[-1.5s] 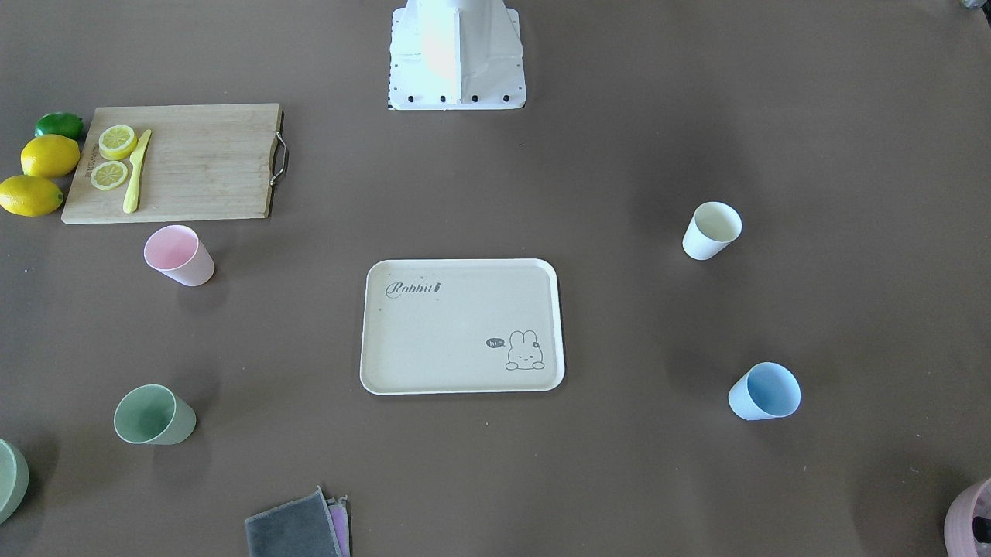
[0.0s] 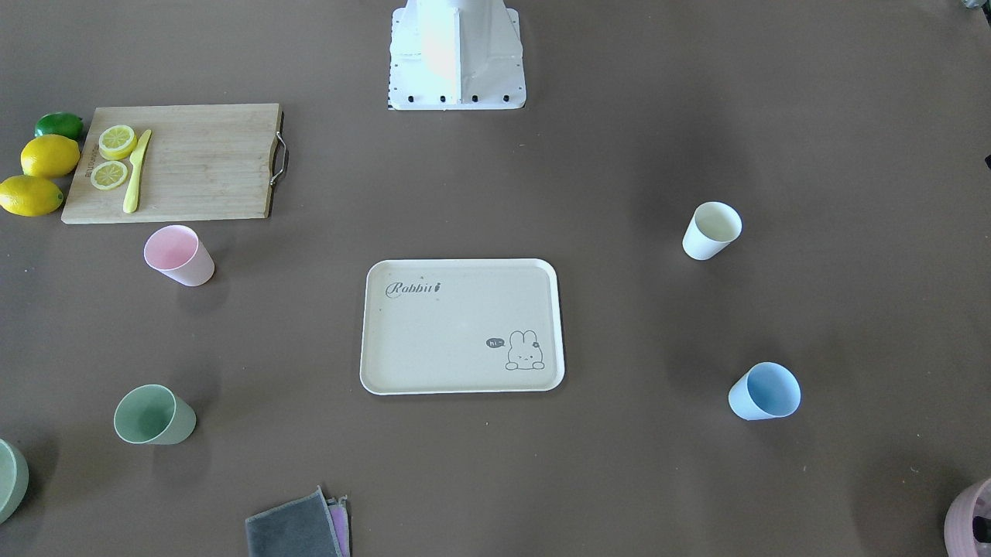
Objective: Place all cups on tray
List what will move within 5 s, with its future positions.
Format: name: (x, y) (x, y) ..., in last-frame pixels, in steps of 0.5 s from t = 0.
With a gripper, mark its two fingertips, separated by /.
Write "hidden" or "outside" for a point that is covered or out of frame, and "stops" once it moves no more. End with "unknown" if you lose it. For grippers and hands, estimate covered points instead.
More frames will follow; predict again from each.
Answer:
pink cup: (180, 255) (180, 255) (180, 255) (180, 255) (180, 255) (193, 257) (241, 262) (289, 268) (333, 272) (367, 269) (391, 270)
cream cup: (711, 231) (711, 231) (711, 231) (711, 231) (711, 231) (711, 231) (711, 231) (711, 231) (708, 231) (694, 231) (664, 236)
robot's left gripper: outside/(989, 166) outside/(972, 146) (989, 169)/(937, 156) (914, 181)/(867, 168) (898, 187)/(850, 176) (892, 188)/(844, 178) (851, 191)/(806, 183) (799, 202)/(757, 195) (759, 229)/(720, 223) (736, 240)/(716, 238) (682, 247)/(681, 247)
robot's right gripper: outside outside (13, 216)/outside (114, 215)/(61, 233) (159, 239)/(109, 255) (169, 256)/(127, 268) (168, 253)/(166, 254) (231, 261)/(229, 262) (322, 278)/(320, 278) (362, 271)/(361, 271) (373, 275)/(371, 275)

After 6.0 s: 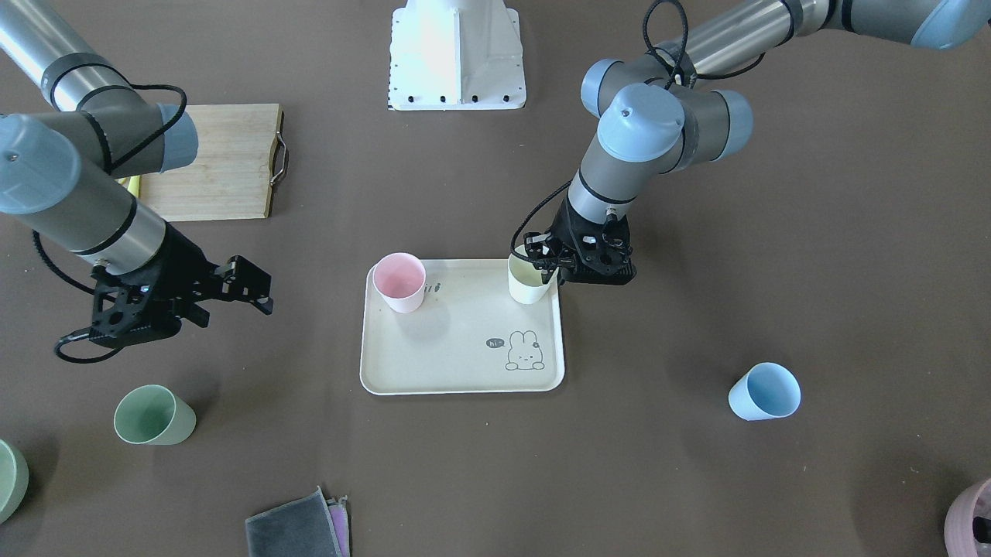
green cup: (153, 415) (153, 415) (158, 413) (166, 411) (173, 409) (235, 389) (340, 355) (383, 340) (389, 337) stops
blue cup: (765, 391) (765, 391) (765, 391) (765, 391) (765, 391) (765, 391) (765, 391) (719, 380) (646, 362) (578, 346) (549, 338)
robot's left gripper: (553, 281)/(547, 281) (621, 293)/(568, 290) (696, 316)/(636, 312) (743, 326)/(681, 322) (849, 351)/(783, 344) (860, 380)/(796, 375) (841, 394)/(786, 391) (797, 390)/(768, 388) (725, 384)/(723, 384) (590, 347)/(588, 347) (560, 334)/(545, 332)
robot's right gripper: (273, 309)/(214, 321) (172, 364)/(109, 371) (140, 407)/(77, 405) (148, 416)/(92, 411) (151, 411)/(124, 408) (218, 395)/(216, 395) (339, 357)/(337, 357) (373, 333)/(370, 332) (375, 339)/(334, 339) (328, 355)/(269, 355) (300, 359)/(242, 359)

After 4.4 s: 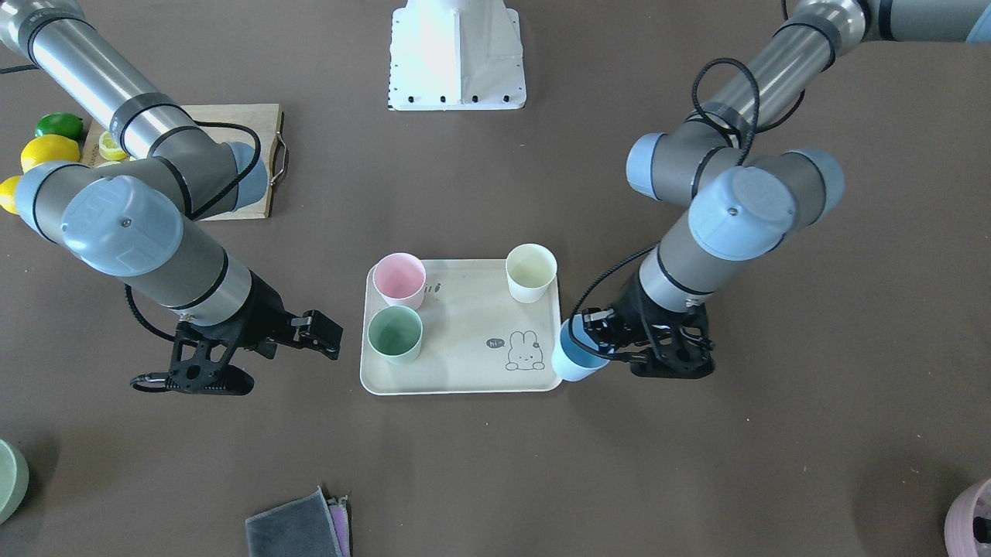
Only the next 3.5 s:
blue cup: (582, 347) (553, 339) (525, 333) stops
robot's left gripper: (604, 351)/(603, 351) (548, 332)/(545, 332) (717, 343)/(657, 335) (904, 299)/(835, 284) outside/(966, 232) outside/(972, 211) outside/(974, 200) outside
robot's right gripper: (335, 354)/(277, 353) (303, 359)/(245, 359) (219, 368)/(160, 369) (8, 354)/outside outside outside outside outside

